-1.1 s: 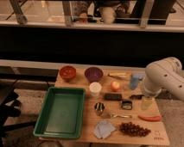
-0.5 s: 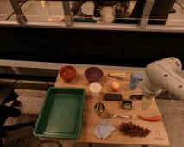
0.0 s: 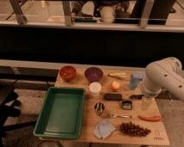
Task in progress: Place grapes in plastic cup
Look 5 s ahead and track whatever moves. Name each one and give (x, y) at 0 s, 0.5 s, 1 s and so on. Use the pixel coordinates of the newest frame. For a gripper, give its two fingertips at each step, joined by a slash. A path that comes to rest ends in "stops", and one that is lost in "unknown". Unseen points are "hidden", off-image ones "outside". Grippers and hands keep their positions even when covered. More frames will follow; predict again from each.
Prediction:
robot's right gripper: (144, 108)/(139, 87) (144, 108)/(139, 87) (144, 108)/(139, 87) (144, 108)/(139, 87) (146, 118)/(140, 95) (145, 125)/(139, 102) (144, 131)/(136, 108) (142, 135)/(134, 111) (139, 138)/(131, 115) (137, 139)/(128, 116) (135, 141)/(126, 119)

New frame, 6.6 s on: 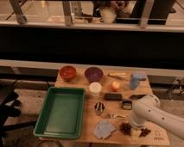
bunch of dark red grapes: (134, 130) (134, 130) (134, 130) (134, 129) (135, 128) (136, 125) (137, 117) (135, 107) (134, 97) (133, 93) (131, 92)
robot's right gripper: (134, 138)/(126, 117) (135, 136)/(129, 119) (133, 132)/(131, 127) (133, 130)/(132, 128) (135, 128)/(135, 127) (136, 125)/(136, 123) (137, 119)/(137, 117) (133, 105)/(133, 104) (133, 94)/(133, 93) (137, 90)/(137, 88) (137, 88)/(137, 87)

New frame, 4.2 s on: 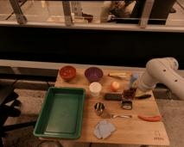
bunch of dark red grapes: (135, 94) (133, 93) (130, 92) (128, 91) (126, 90) (124, 90) (121, 89) (119, 88) (117, 87) (119, 85) (123, 82)
robot's right gripper: (134, 92)/(134, 91) (138, 88)/(137, 87) (138, 88)/(137, 87) (139, 87)/(138, 86) (135, 87)/(135, 85) (132, 87)/(132, 86) (124, 87)/(123, 86) (119, 86)/(118, 85) (115, 85)/(115, 84) (119, 83)/(119, 82) (122, 80)/(122, 79)

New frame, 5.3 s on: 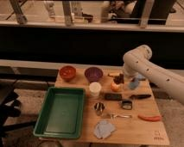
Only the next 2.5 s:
bunch of dark red grapes: (124, 80) (129, 77) (133, 76) (134, 75) (133, 75) (132, 74)
robot's right gripper: (124, 78)/(124, 77) (128, 75)/(128, 74) (133, 74)/(133, 73) (136, 73)/(136, 72) (134, 74)/(134, 73) (133, 73)/(133, 72)

